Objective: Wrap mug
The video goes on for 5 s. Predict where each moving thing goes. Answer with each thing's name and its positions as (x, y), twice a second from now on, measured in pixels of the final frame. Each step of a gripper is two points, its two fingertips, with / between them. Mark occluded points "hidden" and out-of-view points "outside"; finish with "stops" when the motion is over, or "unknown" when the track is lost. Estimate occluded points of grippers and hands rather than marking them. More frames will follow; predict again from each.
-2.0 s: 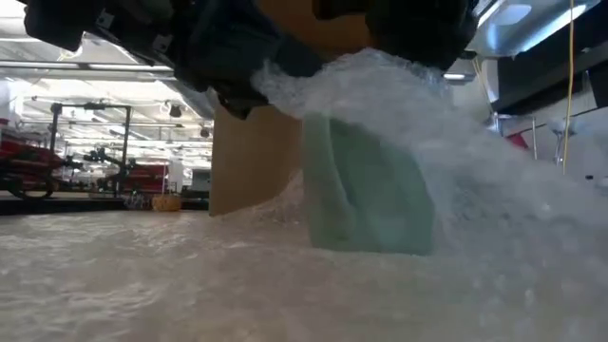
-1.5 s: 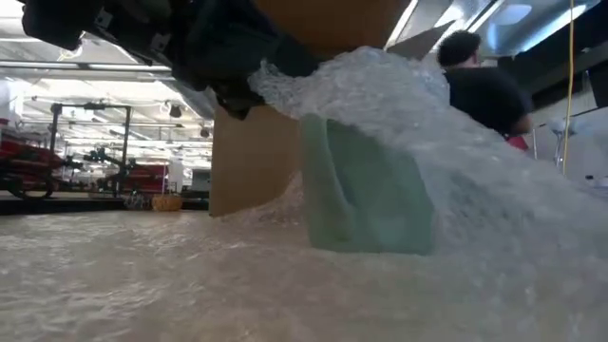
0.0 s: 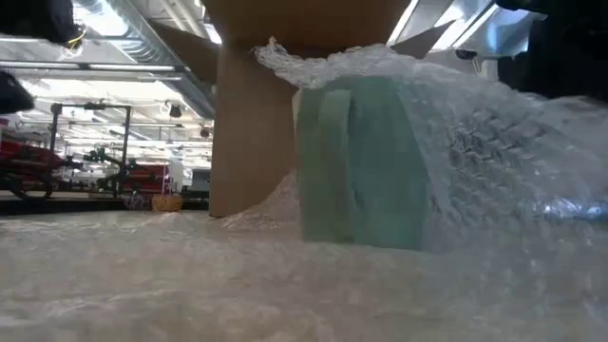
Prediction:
bubble wrap sheet: (366, 226) (362, 225) (346, 220) (351, 174) (408, 143) (422, 152) (419, 152) (416, 152) (435, 152) (445, 154) (443, 152)
left gripper: (33, 101)/(19, 110) (33, 143)/(19, 157) (54, 128)/(40, 140) (76, 24)/(65, 33) outside (260, 27)/(248, 40) (273, 36)/(261, 49) (274, 33)/(262, 46) outside outside (348, 76)/(334, 91)
right gripper: (532, 109)/(551, 119) (536, 112)/(555, 120) (533, 114)/(552, 121) (512, 105)/(534, 114) (494, 94)/(516, 105) (480, 87)/(503, 101) outside outside outside outside (505, 105)/(527, 113)

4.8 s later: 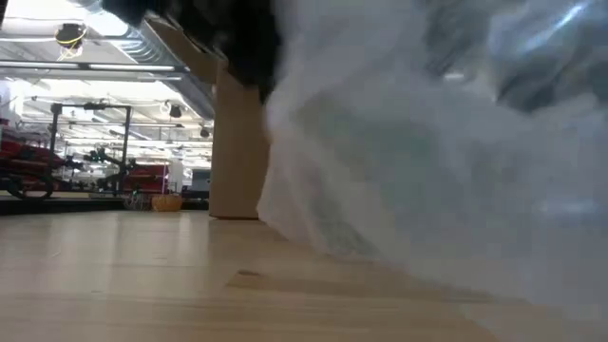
green mug: (376, 171) (376, 171) (376, 171) (376, 171) (375, 172) (365, 173) (363, 173) (364, 174) (357, 174) (343, 174) (327, 175)
bubble wrap sheet: (443, 152) (443, 152) (440, 149) (435, 145) (428, 143) (420, 147) (418, 148) (421, 147) (411, 153) (391, 165) (367, 173)
left gripper: (345, 74)/(331, 89) (353, 78)/(339, 94) (349, 77)/(335, 92) (341, 72)/(328, 87) (331, 70)/(317, 85) (310, 64)/(291, 79) (274, 95)/(262, 104) (301, 60)/(283, 75) (320, 49)/(300, 67) (322, 66)/(307, 82) (325, 79)/(313, 93)
right gripper: (503, 105)/(524, 112) (508, 106)/(530, 114) (505, 95)/(528, 103) (479, 71)/(502, 80) (424, 58)/(447, 64) (390, 62)/(414, 66) (385, 63)/(409, 66) (383, 61)/(407, 65) (373, 72)/(397, 77) (359, 91)/(381, 97) (345, 103)/(364, 109)

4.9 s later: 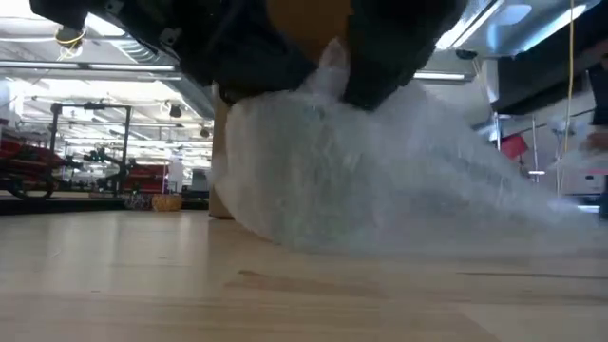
green mug: (333, 175) (303, 175) (282, 175) (277, 176) (279, 176) (281, 167) stops
bubble wrap sheet: (375, 175) (334, 165) (301, 163) (292, 170) (298, 171) (292, 158) (284, 151) (278, 152) (310, 157) stops
left gripper: (324, 81)/(312, 95) (327, 73)/(317, 83) (299, 80)/(289, 87) (239, 107)/(229, 114) (217, 130)/(208, 139) (182, 99)/(176, 110) (179, 64)/(171, 76) (211, 49)/(199, 63) (245, 76)/(233, 95) stops
right gripper: (348, 106)/(368, 113) (336, 89)/(350, 92) (306, 91)/(320, 93) (278, 119)/(298, 122) (287, 132)/(311, 134) (297, 100)/(322, 102) (300, 81)/(325, 83) (295, 84)/(319, 85) (291, 89)/(315, 91) (286, 70)/(327, 75) (280, 51)/(339, 59)

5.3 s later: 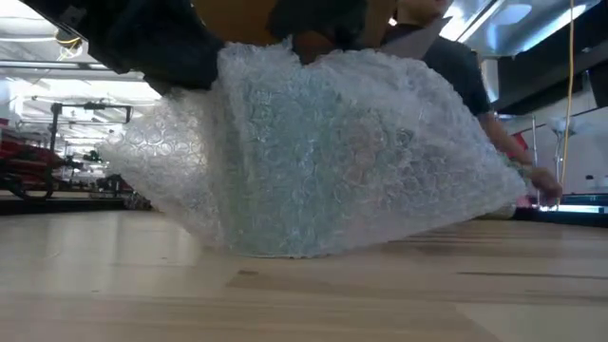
green mug: (283, 163) (283, 163) (283, 163) (283, 163) (283, 163) (283, 163) (283, 163) (283, 163) (275, 160) (250, 162) (232, 162)
bubble wrap sheet: (310, 154) (310, 156) (310, 158) (310, 158) (311, 158) (313, 157) (310, 157) (297, 157) (274, 144) (241, 147) (223, 149)
left gripper: (247, 76)/(234, 95) (248, 77)/(234, 96) (250, 77)/(234, 96) (251, 78)/(235, 97) (251, 79)/(236, 98) (251, 80)/(237, 99) (248, 78)/(234, 97) (247, 78)/(233, 97) (238, 75)/(217, 98) (235, 74)/(195, 99) (227, 73)/(179, 97)
right gripper: (277, 40)/(346, 49) (283, 61)/(333, 68) (289, 82)/(321, 86) (293, 95)/(313, 97) (293, 94)/(313, 96) (293, 93)/(313, 95) (410, 66)/(432, 74) (469, 190)/(478, 190) (357, 70)/(368, 76) (304, 68)/(315, 79) (284, 73)/(297, 86)

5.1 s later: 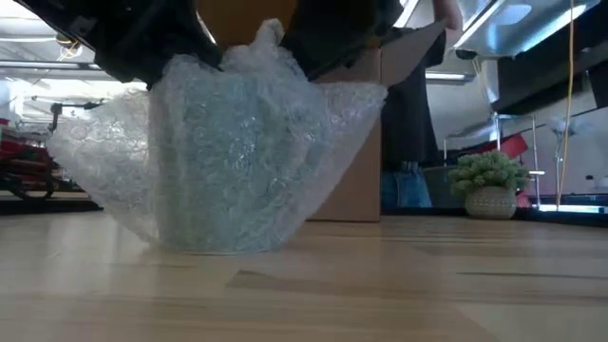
green mug: (229, 162) (229, 162) (229, 162) (215, 157) (207, 155) (207, 158) (207, 159) (207, 158) (205, 155) (194, 157) (194, 157)
bubble wrap sheet: (220, 149) (215, 143) (207, 143) (192, 148) (186, 147) (186, 149) (190, 147) (193, 145) (193, 143) (175, 145) (175, 145)
left gripper: (225, 73)/(176, 97) (233, 40)/(166, 62) (211, 49)/(160, 57) (208, 71)/(162, 85) (210, 58)/(165, 75) (223, 37)/(178, 60) (209, 45)/(162, 66) (193, 60)/(144, 78) (195, 72)/(150, 95) (192, 61)/(146, 75) (220, 54)/(185, 63)
right gripper: (281, 72)/(295, 86) (285, 74)/(296, 88) (283, 74)/(296, 88) (264, 64)/(283, 76) (259, 68)/(284, 80) (269, 81)/(297, 92) (271, 84)/(300, 95) (266, 81)/(296, 92) (245, 66)/(275, 79) (252, 86)/(289, 99) (255, 87)/(293, 101)

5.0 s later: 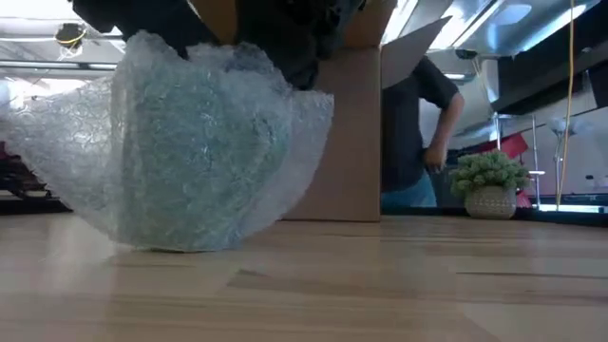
green mug: (194, 157) (193, 156) (193, 156) (188, 154) (192, 155) (194, 158) (193, 159) (192, 159) (198, 159) (208, 158) (214, 158)
bubble wrap sheet: (175, 145) (174, 147) (171, 151) (167, 149) (163, 149) (170, 151) (169, 153) (167, 155) (170, 153) (175, 148) (179, 144)
left gripper: (220, 54)/(185, 63) (216, 55)/(171, 72) (182, 72)/(133, 91) (171, 72)/(118, 93) (177, 72)/(127, 92) (181, 74)/(131, 93) (183, 75)/(129, 93) (186, 77)/(129, 93) (192, 74)/(138, 90) (200, 66)/(153, 84) (205, 62)/(161, 81)
right gripper: (255, 87)/(293, 101) (248, 80)/(282, 92) (234, 66)/(260, 74) (361, 108)/(371, 106) (260, 63)/(274, 68) (214, 61)/(234, 67) (204, 74)/(225, 79) (209, 90)/(230, 95) (223, 97)/(248, 103) (244, 97)/(276, 106) (257, 97)/(293, 108)

